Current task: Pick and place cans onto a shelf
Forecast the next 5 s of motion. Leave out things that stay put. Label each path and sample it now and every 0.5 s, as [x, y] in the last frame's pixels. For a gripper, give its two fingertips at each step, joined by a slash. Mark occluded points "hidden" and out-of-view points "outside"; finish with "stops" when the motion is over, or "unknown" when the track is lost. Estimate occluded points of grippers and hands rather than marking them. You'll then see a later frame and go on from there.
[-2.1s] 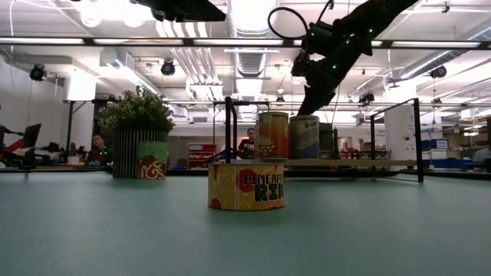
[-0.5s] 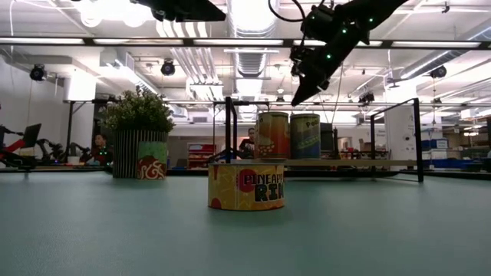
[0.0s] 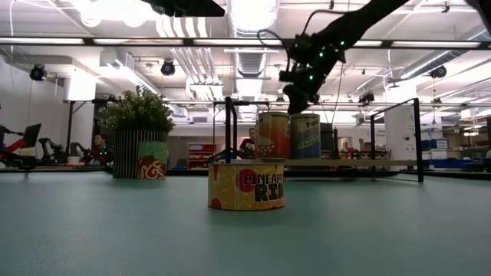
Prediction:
robot's right gripper: [288, 120]/[288, 120] [293, 128]/[293, 128] [293, 121]/[293, 121] [294, 123]/[294, 123] [294, 124]/[294, 124] [294, 120]/[294, 120] [294, 121]/[294, 121] [295, 124]/[295, 124] [297, 125]/[297, 125] [293, 119]/[293, 119] [287, 92]/[287, 92]

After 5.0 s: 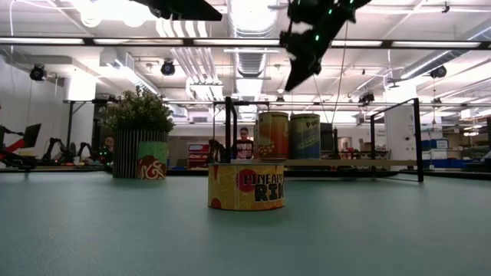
robot's left gripper: [218, 17]/[221, 17] [204, 59]/[205, 60] [162, 113]/[166, 113] [157, 140]/[160, 140] [143, 148]/[160, 149] [131, 147]/[159, 150] [132, 151]/[161, 156] [134, 155]/[162, 159] [140, 155]/[157, 157] [140, 147]/[148, 150] [137, 114]/[137, 114]
robot's right gripper: [287, 92]/[287, 92] [286, 37]/[286, 37] [309, 7]/[309, 7] [313, 12]/[313, 12] [313, 13]/[313, 13] [313, 13]/[313, 13] [313, 14]/[313, 14] [313, 14]/[313, 14] stops

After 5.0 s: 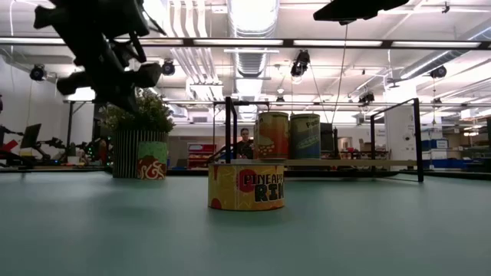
robot's left gripper: [137, 114]/[137, 114] [149, 135]/[149, 135] [153, 138]/[153, 138] [159, 145]/[159, 145] [162, 129]/[162, 129] [146, 138]/[153, 138] [138, 139]/[168, 135] [138, 140]/[166, 133] [138, 155]/[168, 154] [138, 161]/[167, 161] [145, 162]/[165, 162]

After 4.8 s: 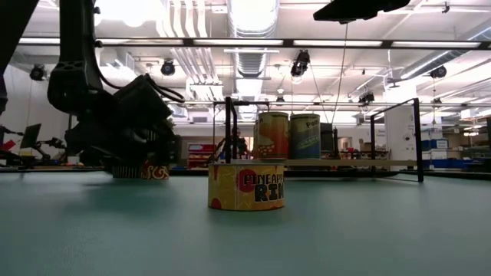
green and red can: [155, 160] [168, 160] [194, 158] [211, 157] [198, 161] [184, 166] [183, 166] [183, 166] [193, 118] [201, 81] hidden
robot's left gripper: [142, 162]/[166, 162] [152, 163]/[170, 162] [170, 121]/[184, 118] [191, 88]/[201, 86] [190, 117]/[196, 116] [182, 145]/[190, 145] [173, 151]/[196, 154] [172, 164]/[193, 169] [170, 147]/[190, 151] [195, 50]/[210, 51] outside
robot's right gripper: [315, 18]/[315, 18] [315, 18]/[315, 18] [315, 19]/[315, 19] [315, 23]/[315, 23] [315, 23]/[315, 23] [316, 25]/[316, 25] [316, 25]/[316, 25] [317, 27]/[317, 27] [317, 28]/[317, 28] [316, 17]/[316, 17] outside

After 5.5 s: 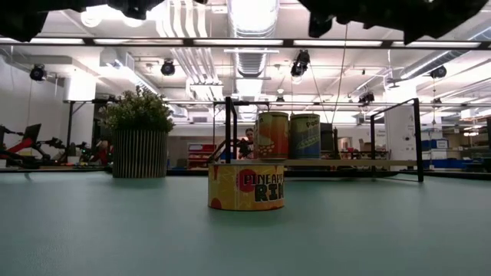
green and red can: hidden hidden hidden [218, 12] [220, 17] [229, 25] [273, 46] [329, 84] [336, 122] [336, 142] [336, 143]
robot's left gripper: outside [188, 9]/outside [198, 12]/[198, 2] [197, 19]/[199, 12] [197, 22]/[199, 15] [195, 26]/[200, 17] [193, 18]/[200, 7] [196, 11]/outside stops
robot's right gripper: outside outside outside outside/[204, 9] outside/[216, 9] outside/[222, 15] [281, 26]/[275, 40] [327, 73]/[332, 79] [335, 120]/[342, 125] [327, 133]/[335, 137] [325, 135]/[334, 140]

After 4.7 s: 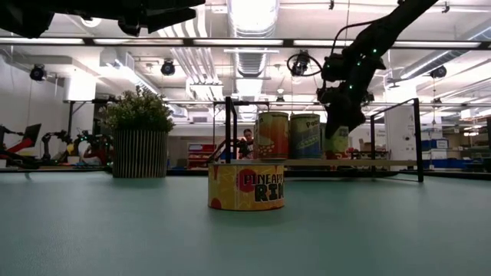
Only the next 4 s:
robot's right gripper: [327, 136]/[335, 141] [322, 126]/[332, 131] [336, 98]/[342, 105] [351, 132]/[351, 132] [338, 129]/[338, 129] [337, 127]/[337, 127] [343, 66]/[343, 66] [442, 44]/[442, 44] outside

